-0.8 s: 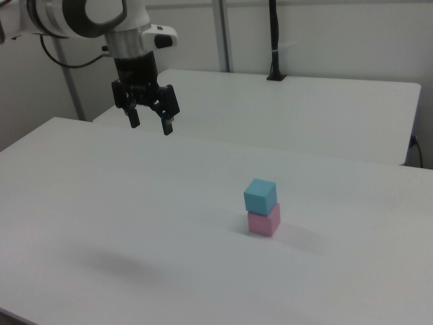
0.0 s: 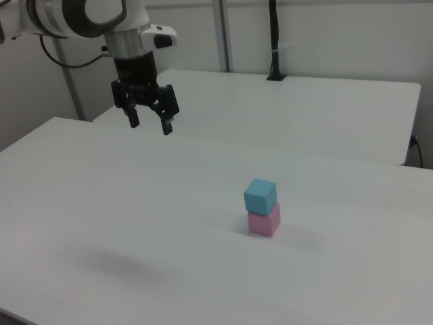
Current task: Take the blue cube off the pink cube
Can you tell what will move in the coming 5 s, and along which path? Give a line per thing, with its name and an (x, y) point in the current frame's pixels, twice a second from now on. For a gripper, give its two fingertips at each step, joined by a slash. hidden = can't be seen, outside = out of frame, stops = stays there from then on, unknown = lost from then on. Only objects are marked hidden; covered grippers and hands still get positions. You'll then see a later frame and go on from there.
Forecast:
blue cube: (260, 196) (260, 196) (260, 196) (260, 196) (260, 196) (262, 197) (263, 198) (252, 200) (217, 205) (187, 210) (188, 216)
gripper: (168, 133)/(138, 128) (169, 133)/(139, 128) (182, 134)/(151, 129) (220, 142)/(186, 141) (259, 163)/(227, 160) (278, 182)/(249, 176) (279, 201)/(250, 195) (273, 201)/(256, 196) (241, 199)/(222, 196) (196, 216)/(176, 213) (197, 224)/(180, 222)

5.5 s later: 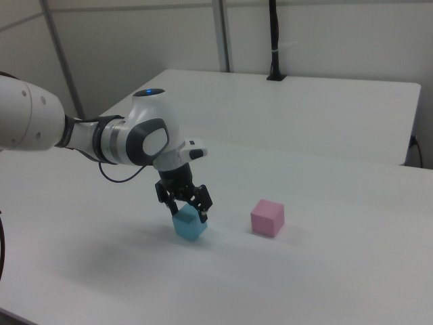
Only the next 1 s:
gripper: (205, 222)/(178, 218) (197, 179)/(171, 173) (176, 138)/(149, 131)

